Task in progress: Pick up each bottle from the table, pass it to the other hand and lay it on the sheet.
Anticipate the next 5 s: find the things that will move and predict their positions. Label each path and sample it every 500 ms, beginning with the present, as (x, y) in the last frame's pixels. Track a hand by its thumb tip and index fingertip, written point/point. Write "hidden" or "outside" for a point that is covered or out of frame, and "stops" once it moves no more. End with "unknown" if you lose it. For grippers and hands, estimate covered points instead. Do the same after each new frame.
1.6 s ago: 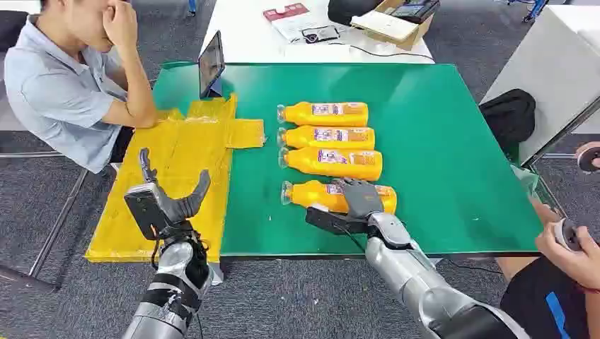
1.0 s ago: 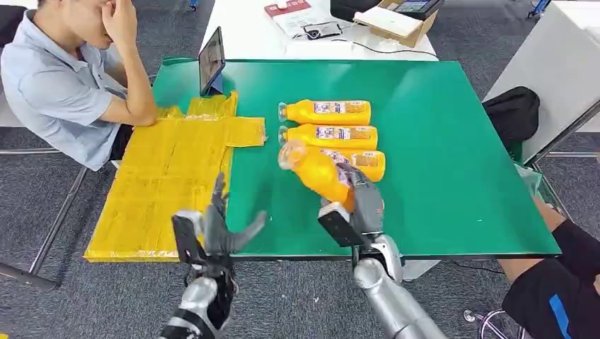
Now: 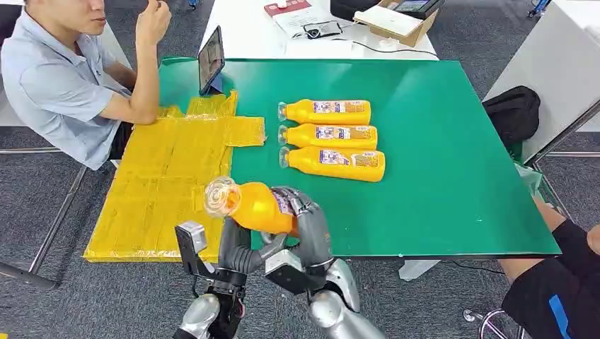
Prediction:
orange detergent bottle: (261, 209) (257, 213) (254, 216) (246, 215) (223, 192) (209, 172) (203, 174) (187, 186) (182, 195) (180, 199) (179, 201)
left robot hand: (284, 238)/(245, 195) (282, 233)/(250, 194) (279, 229)/(255, 194) (272, 219)/(253, 190) (247, 192)/(225, 171) (233, 180)/(197, 152) (224, 185)/(198, 155) (205, 207)/(207, 169) (212, 212)/(213, 170) (224, 196)/(209, 152) (213, 153)/(169, 110)
right robot hand: (272, 234)/(276, 190) (271, 239)/(273, 193) (269, 245)/(270, 197) (260, 255)/(264, 199) (231, 279)/(250, 198) (243, 290)/(252, 197) (245, 288)/(253, 196) (254, 279)/(262, 193) (256, 272)/(260, 192) (250, 275)/(256, 198) (241, 283)/(253, 205)
human hand (man in grey shirt) on the left: (150, 5)/(155, 0) (149, 4)/(154, 0) (148, 3)/(154, 0) (147, 3)/(154, 0) (147, 3)/(153, 0) (149, 3)/(154, 0) (150, 4)/(157, 1) (146, 3)/(152, 0) (146, 4)/(152, 1) (189, 45)/(196, 47) (291, 144)/(295, 158)
human hand (red bracelet) on the right: (596, 228)/(589, 235) (597, 244)/(589, 250) (598, 259)/(589, 265) (598, 275)/(586, 281) (586, 288)/(565, 292) (539, 274)/(510, 270) (519, 261)/(493, 264) (529, 247)/(501, 251) (570, 232)/(532, 234) (593, 231)/(553, 228) outside

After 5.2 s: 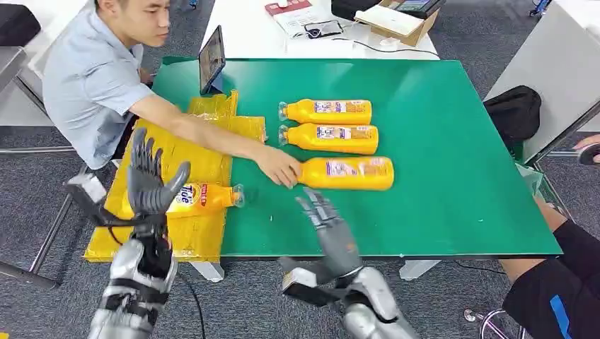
orange detergent bottle: (179, 201) (179, 201) (179, 200) (183, 136) (188, 108) (188, 102) stops
orange detergent bottle: (341, 173) (344, 199) (344, 199) (347, 188) (309, 179) (292, 163) (230, 207) (214, 214) (211, 206) (205, 196) (197, 181)
left robot hand: (187, 164)/(157, 148) (194, 192)/(140, 153) (208, 188)/(156, 146) (214, 189)/(164, 147) (215, 191)/(167, 151) (259, 234)/(229, 179) (262, 237)/(235, 178) (253, 225)/(224, 171) (241, 214)/(220, 174) (230, 198)/(210, 172) (212, 189)/(201, 160)
right robot hand: (280, 261)/(298, 199) (340, 229)/(362, 178) (336, 214)/(353, 171) (343, 203)/(355, 174) (318, 207)/(326, 173) (293, 195)/(315, 159) (256, 240)/(255, 188) (250, 248)/(238, 194) (247, 255)/(240, 193) (239, 264)/(243, 194) (241, 266)/(255, 190)
human hand (man in grey shirt) on the left: (296, 164)/(301, 174) (297, 188)/(299, 203) (233, 174)/(238, 195) (211, 121)/(222, 135) (212, 96)/(223, 107) (221, 114)/(226, 122) (223, 119)/(227, 125) stops
human hand (red bracelet) on the right: outside outside outside outside outside (597, 231)/(588, 240) (599, 249)/(593, 257) (598, 246)/(590, 253) outside outside (559, 284)/(529, 289)
human hand (bare wrist) on the right: (594, 158)/(576, 146) (556, 177)/(537, 166) (544, 185)/(535, 168) (576, 178)/(556, 169) (595, 187)/(585, 178) outside outside outside outside outside outside

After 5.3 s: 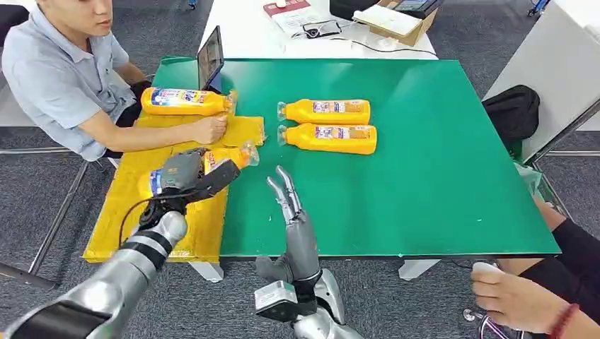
orange detergent bottle: (196, 171) (185, 185) (188, 193) (188, 195) (188, 195) (188, 196) (177, 141) (180, 127) (180, 128) stops
orange detergent bottle: (330, 139) (330, 139) (330, 139) (331, 149) (337, 196) (337, 199) (336, 199) (336, 196) (335, 194) (326, 188) (295, 188)
left robot hand: (195, 194)/(203, 150) (197, 200)/(195, 162) (222, 204)/(211, 155) (220, 187)/(196, 141) (173, 173)/(143, 151) (186, 194)/(112, 158) (206, 197)/(144, 156) (218, 194)/(160, 152) (221, 197)/(170, 155) (234, 210)/(196, 165) (242, 223)/(211, 178)
right robot hand: (259, 261)/(268, 179) (264, 251)/(269, 177) (273, 238)/(278, 171) (275, 240)/(287, 173) (287, 241)/(311, 178) (334, 232)/(354, 177) (332, 215)/(357, 175) (335, 208)/(357, 169) (337, 206)/(355, 170) (332, 207)/(344, 176) (309, 220)/(319, 184)
human hand (man in grey shirt) on the left: (225, 116)/(227, 124) (223, 117)/(226, 124) (235, 116)/(238, 125) (285, 126)/(293, 139) (286, 174)/(305, 184) (235, 165)/(242, 190) (208, 135)/(214, 148) (217, 136)/(219, 145) (221, 153)/(224, 159) stops
human hand (red bracelet) on the right: (504, 273)/(473, 273) (528, 259)/(495, 266) (572, 250)/(534, 253) outside outside outside outside outside outside outside outside
human hand (bare wrist) on the right: outside outside outside outside (591, 167)/(572, 154) (564, 175)/(545, 164) (542, 180)/(527, 167) (537, 187)/(523, 174) (548, 187)/(532, 177) (575, 173)/(553, 176) (591, 161)/(576, 180)

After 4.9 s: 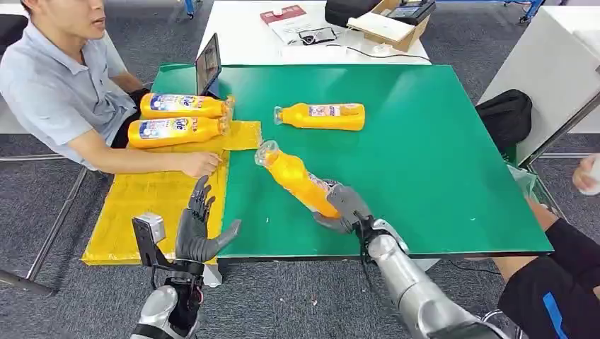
orange detergent bottle: (304, 184) (259, 206) (230, 219) (223, 219) (217, 218) (216, 196) (216, 184) (203, 188) (190, 192) (199, 197) (205, 201)
left robot hand: (238, 221)/(206, 176) (257, 232)/(230, 184) (266, 237)/(242, 190) (260, 231)/(237, 195) (253, 226)/(232, 199) (231, 217)/(201, 181) (228, 203)/(200, 168) (212, 206)/(196, 170) (197, 208)/(193, 172) (223, 211)/(221, 171) (238, 210)/(237, 169)
right robot hand: (315, 216)/(327, 182) (286, 234)/(286, 195) (266, 248)/(258, 203) (259, 255)/(251, 204) (253, 262)/(244, 205) (249, 281)/(231, 215) (234, 280)/(230, 214) (238, 277)/(233, 213) (241, 273)/(237, 212) (246, 271)/(242, 211) (254, 267)/(250, 208)
human hand (red bracelet) on the right: outside outside (596, 241)/(580, 248) outside outside (549, 285)/(525, 294) (506, 276)/(480, 284) (523, 266)/(491, 273) (539, 257)/(502, 262) (569, 260)/(531, 266) (592, 263)/(554, 270)

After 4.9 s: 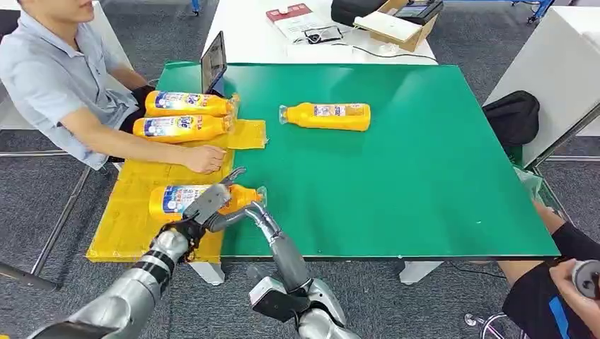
orange detergent bottle: (205, 201) (205, 201) (205, 200) (205, 199) (176, 179) (170, 153) stops
orange detergent bottle: (327, 116) (328, 145) (330, 173) (331, 201) (331, 201) (341, 189) (343, 188) (341, 186) (319, 180) (289, 174) (242, 198)
left robot hand: (244, 213)/(244, 169) (215, 199)/(212, 165) (186, 186)/(180, 161) (157, 172)/(148, 156) (172, 168)/(155, 153) (173, 171)/(157, 157) (176, 173)/(162, 158) (181, 177)/(167, 159) (197, 184)/(172, 160) (234, 212)/(203, 169) (250, 227)/(219, 170)
right robot hand: (250, 269)/(246, 210) (271, 260)/(269, 203) (291, 251)/(293, 195) (311, 243)/(316, 188) (310, 223)/(319, 171) (332, 207)/(352, 169) (339, 203)/(354, 172) (342, 201)/(352, 173) (330, 206)/(336, 170) (295, 209)/(312, 168) (263, 232)/(267, 188)
human hand (man in grey shirt) on the left: (222, 149)/(225, 155) (243, 159)/(247, 168) (265, 168)/(269, 180) (286, 178)/(291, 193) (217, 173)/(226, 189) (205, 143)/(213, 158) (164, 163)/(171, 178) (131, 178)/(138, 194) (134, 178)/(143, 196) stops
human hand (red bracelet) on the right: (592, 263)/(554, 270) outside outside outside outside outside outside outside outside outside (599, 234)/(594, 243)
human hand (bare wrist) on the right: outside outside outside (557, 190)/(534, 177) (536, 174)/(521, 162) (535, 178)/(521, 166) (538, 176)/(525, 164) (549, 172)/(538, 162) (591, 153)/(585, 160) outside outside

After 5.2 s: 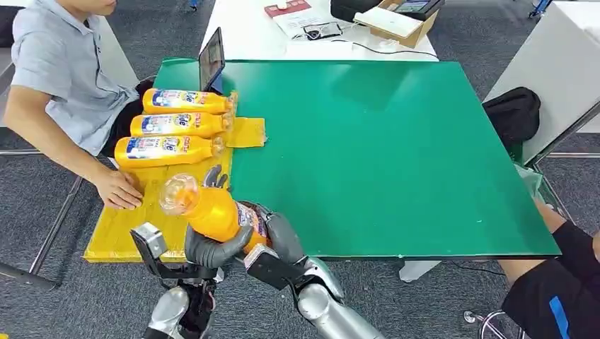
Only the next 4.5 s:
orange detergent bottle: (220, 216) (222, 216) (222, 212) (209, 193) (197, 179) (189, 184) (187, 194) (190, 202) stops
left robot hand: (249, 228)/(219, 167) (248, 224)/(223, 177) (244, 219)/(223, 183) (229, 204)/(207, 168) (214, 193)/(196, 156) (202, 199)/(199, 158) (205, 208)/(208, 167) (233, 209)/(227, 165) (249, 191)/(229, 156) (246, 186)/(220, 138)
right robot hand: (251, 247)/(245, 202) (251, 251)/(244, 200) (257, 250)/(252, 194) (286, 230)/(295, 173) (314, 212)/(335, 155) (333, 207)/(352, 153) (325, 208)/(335, 160) (320, 208)/(329, 163) (331, 211)/(343, 167) (345, 214)/(360, 169)
human hand (man in grey shirt) on the left: (134, 178)/(143, 197) (133, 178)/(142, 196) (132, 178)/(142, 196) (132, 178)/(142, 196) (132, 178)/(141, 196) (130, 180)/(136, 196) (126, 186)/(124, 203) (123, 183)/(122, 200) (122, 148)/(119, 162) (184, 64)/(192, 55)
human hand (red bracelet) on the right: (599, 234)/(594, 243) outside outside outside (512, 241)/(485, 240) (500, 236)/(472, 237) (525, 229)/(492, 234) (575, 222)/(540, 226) (597, 221)/(580, 232) outside

